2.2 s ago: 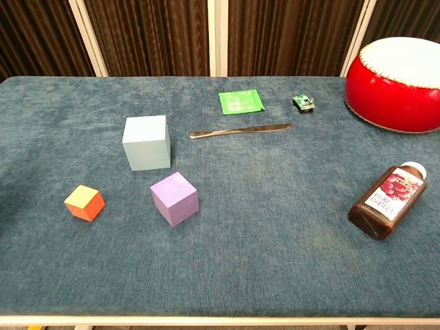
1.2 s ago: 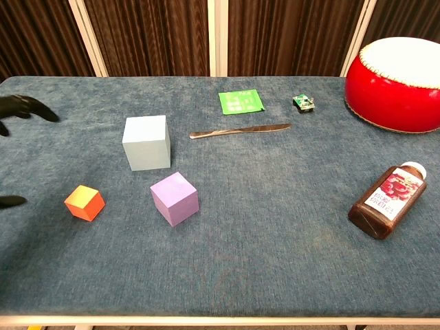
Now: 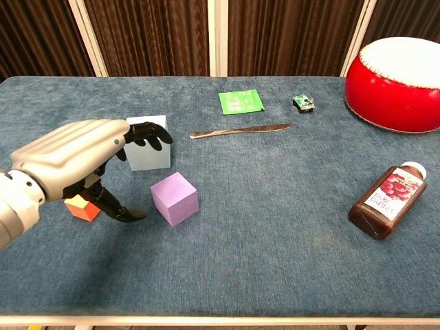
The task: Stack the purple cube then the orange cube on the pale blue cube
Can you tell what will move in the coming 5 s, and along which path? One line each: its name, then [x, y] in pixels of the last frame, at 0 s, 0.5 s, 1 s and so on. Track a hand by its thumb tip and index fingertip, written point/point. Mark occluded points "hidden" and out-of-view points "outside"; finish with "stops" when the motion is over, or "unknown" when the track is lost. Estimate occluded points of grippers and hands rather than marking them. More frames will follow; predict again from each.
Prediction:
purple cube: [175, 199] [175, 199] [175, 199] [175, 199] [174, 197] [169, 187] [147, 151] [133, 107] [141, 102] [131, 106] [140, 107]
five-fingered robot hand: [144, 215]/[170, 142] [154, 214]/[197, 146] [153, 215]/[206, 165] [158, 214]/[212, 178] [162, 212]/[213, 184] [160, 201]/[204, 176] [140, 166]/[183, 135] [132, 120]/[165, 87] [142, 114]/[168, 83] [138, 115]/[156, 85] [148, 116]/[163, 85]

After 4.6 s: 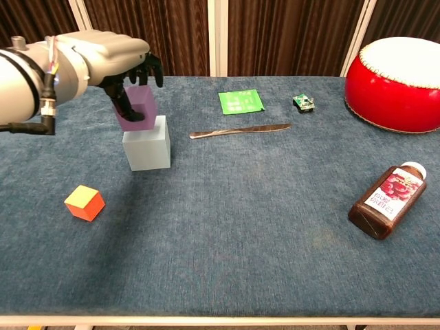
purple cube: [135, 107] [142, 107] [144, 113] [142, 117] stops
five-fingered robot hand: [143, 117]/[159, 86] [150, 115]/[164, 85] [151, 123]/[166, 92] [150, 127]/[166, 96] [150, 125]/[162, 97] [106, 117]/[124, 71] [41, 107]/[63, 43] [44, 146]/[75, 93] [40, 196]/[80, 155] [55, 213]/[100, 177] [71, 216]/[116, 184]

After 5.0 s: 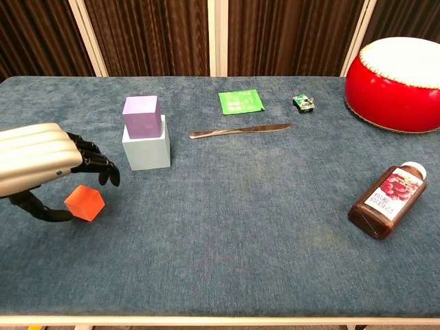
orange cube: [85, 203] [85, 203] [79, 199] [63, 159] [68, 90] [122, 78] [149, 90] [141, 92] stops
five-fingered robot hand: [71, 216]/[116, 184] [78, 214]/[119, 188] [76, 209]/[111, 184] [62, 168]/[91, 142] [70, 98]/[93, 69] [126, 83]/[147, 57] [153, 94]/[174, 74] [145, 97]/[166, 78] [144, 100]/[165, 82] [138, 105]/[175, 72] [75, 100]/[116, 47]

